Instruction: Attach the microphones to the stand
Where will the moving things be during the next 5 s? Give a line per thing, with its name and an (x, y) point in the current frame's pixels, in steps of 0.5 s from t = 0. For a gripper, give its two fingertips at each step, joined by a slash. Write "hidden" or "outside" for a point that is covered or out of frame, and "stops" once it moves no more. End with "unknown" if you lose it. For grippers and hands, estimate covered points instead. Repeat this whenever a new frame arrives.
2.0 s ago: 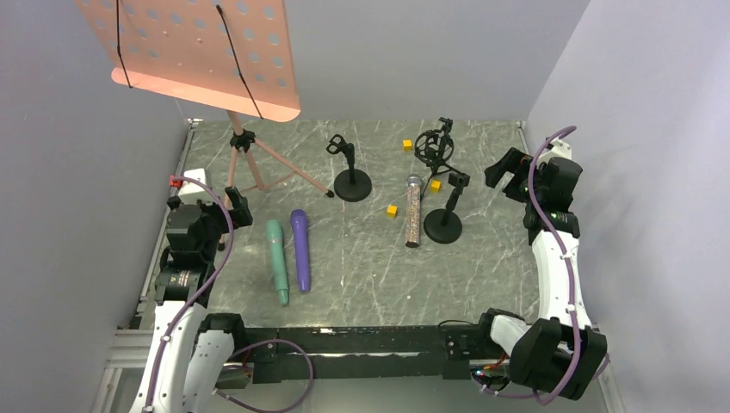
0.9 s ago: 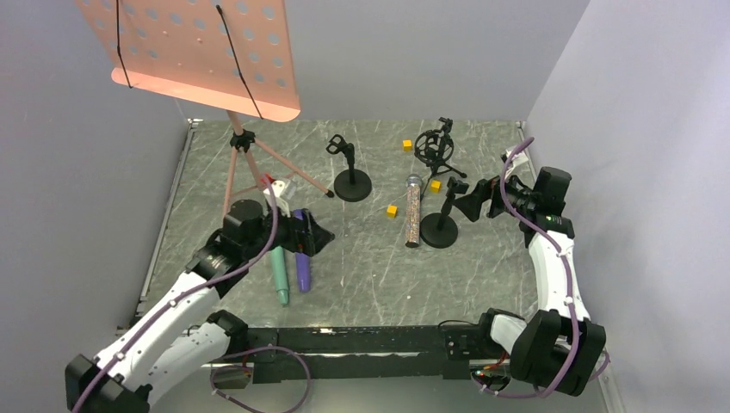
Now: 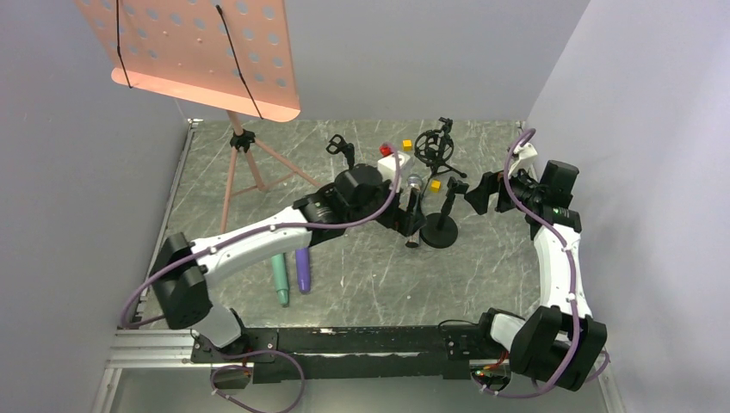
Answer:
black round-base microphone stand with clip: (443, 217) (443, 217) (443, 217) (443, 217) (443, 217) (443, 217) (443, 217) (431, 231) (422, 241) stops
glittery microphone with silver head: (413, 211) (413, 211) (413, 211) (413, 211) (413, 211) (413, 211) (413, 211) (406, 210) (399, 209) stops
robot's left gripper: (399, 204)/(425, 220) (435, 191)/(457, 205) (444, 186)/(458, 195) (449, 182)/(460, 189) (449, 182)/(462, 191) (448, 183)/(462, 192) (450, 188)/(456, 192) (436, 206)/(441, 211) (424, 216)/(428, 222) (414, 205)/(430, 228) (404, 204)/(420, 228)
robot's right gripper: (466, 195)/(492, 186) (471, 193)/(499, 185) (472, 192)/(500, 184) (472, 192)/(500, 184) (472, 192)/(501, 184) (473, 192)/(501, 184) (473, 192)/(501, 184) (472, 194)/(499, 185) (464, 202)/(489, 187) (457, 227)/(473, 199) (452, 243)/(464, 211)

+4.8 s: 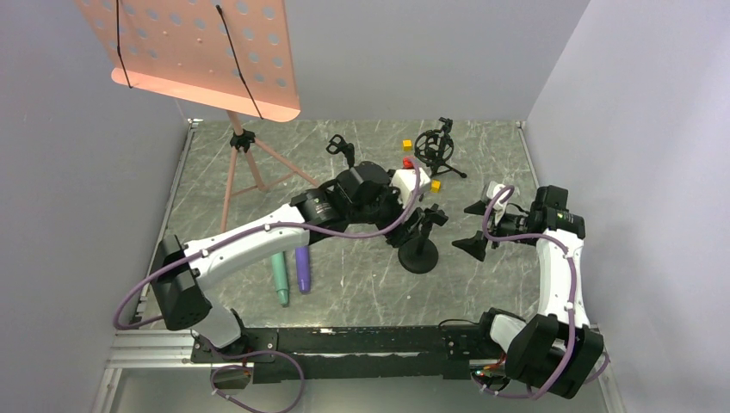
robot's left gripper: (403, 208)/(419, 233) (417, 208)/(429, 225) (428, 211)/(431, 216) (418, 216)/(419, 221) (420, 214)/(422, 225) (399, 203)/(410, 233) (347, 208)/(368, 237) (328, 212)/(354, 236) (317, 214)/(346, 234) (296, 222)/(327, 235) (293, 223)/(325, 234)
robot's right gripper: (453, 242)/(464, 210) (452, 242)/(464, 211) (452, 242)/(464, 211) (451, 247)/(460, 216) (446, 255)/(452, 222) (439, 256)/(443, 222) (429, 242)/(429, 207) (424, 244)/(423, 211) (423, 237)/(422, 218) (423, 237)/(422, 218) (422, 245)/(422, 215)

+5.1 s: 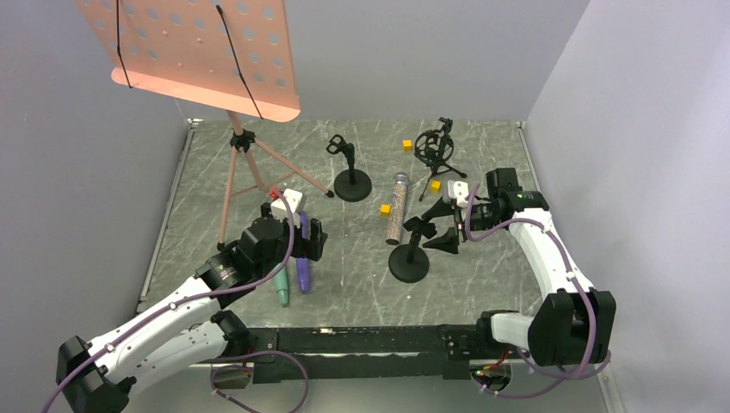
purple microphone: (301, 249) (301, 249) (302, 249) (304, 249) (306, 249) (317, 239) (386, 188) (423, 172) stops
robot's left gripper: (293, 223)/(325, 234) (291, 226)/(323, 237) (282, 236)/(315, 243) (287, 238)/(317, 242) (297, 237)/(311, 238) (315, 228)/(325, 229) (392, 174)/(398, 183) (436, 161)/(442, 170) stops
robot's right gripper: (422, 244)/(422, 217) (422, 238)/(421, 224) (422, 242)/(421, 219) (423, 245)/(422, 214) (424, 244)/(423, 213) (431, 240)/(432, 207) (429, 220)/(430, 183) (412, 209)/(409, 187) (410, 203)/(409, 194) (410, 208)/(408, 199) (408, 202)/(406, 194)

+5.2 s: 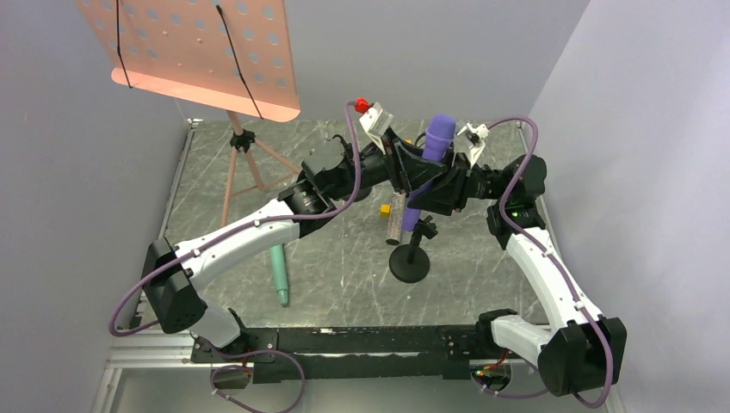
purple microphone: (429, 170) (424, 171) (413, 172) (412, 184) (419, 188) (421, 195) (423, 201) (421, 205) stops
robot's left gripper: (439, 157)/(446, 166) (433, 158)/(439, 167) (426, 167)/(428, 180) (426, 179)/(428, 192) (434, 184)/(435, 196) (436, 191)/(437, 201) (436, 200)/(436, 210) (433, 203)/(433, 213) stops
robot's right gripper: (408, 201)/(406, 193) (421, 205)/(419, 181) (436, 228)/(443, 194) (427, 249)/(429, 213) (422, 247)/(421, 219) (422, 242)/(422, 227) stops

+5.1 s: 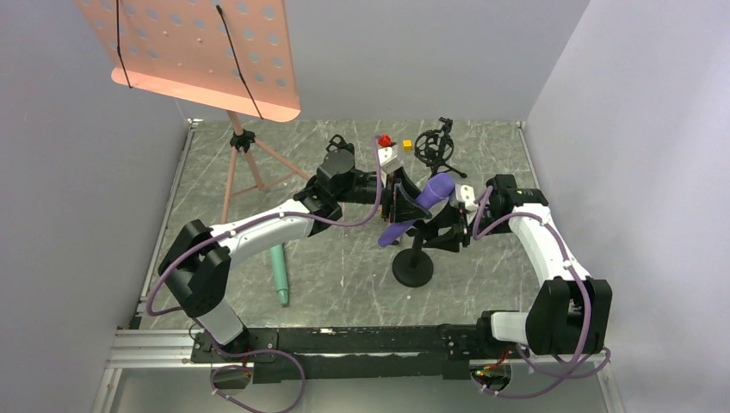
robot's left gripper: (431, 204)/(432, 215) (434, 206)/(434, 217) (437, 207)/(437, 217) (437, 209)/(437, 220) (438, 210)/(437, 221) (438, 210)/(437, 221) (439, 211)/(439, 222) (432, 208)/(436, 228) (422, 186)/(427, 215) (400, 209)/(405, 220) (403, 214)/(409, 236)
robot's right gripper: (422, 243)/(421, 230) (423, 243)/(422, 231) (423, 244)/(422, 232) (426, 254)/(422, 224) (433, 250)/(432, 216) (433, 255)/(433, 221) (434, 253)/(434, 220) (435, 253)/(435, 219) stops

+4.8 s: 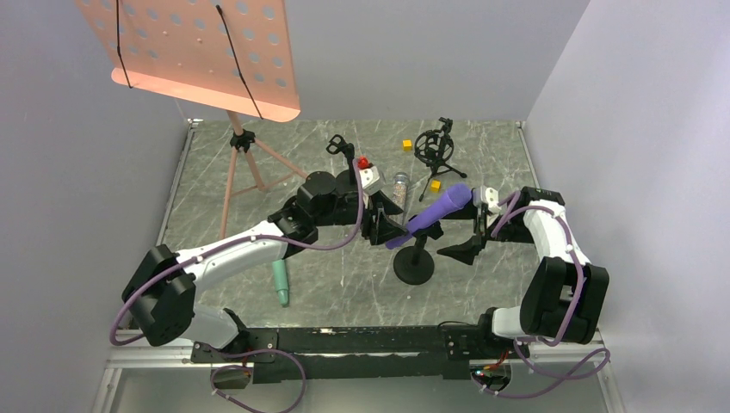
robot's left gripper: (402, 212)/(408, 232) (402, 219)/(407, 239) (401, 229)/(406, 252) (402, 234)/(408, 255) (403, 233)/(409, 250) (404, 237)/(408, 247) (402, 231)/(404, 240) (400, 234)/(400, 245) stops
robot's right gripper: (438, 250)/(440, 217) (438, 249)/(440, 216) (429, 248)/(428, 215) (429, 246)/(428, 213) (429, 241)/(428, 208) (431, 236)/(430, 204) (435, 236)/(435, 204) (426, 236)/(423, 203) (424, 233)/(422, 211) (423, 233)/(422, 218) (423, 234)/(422, 219)

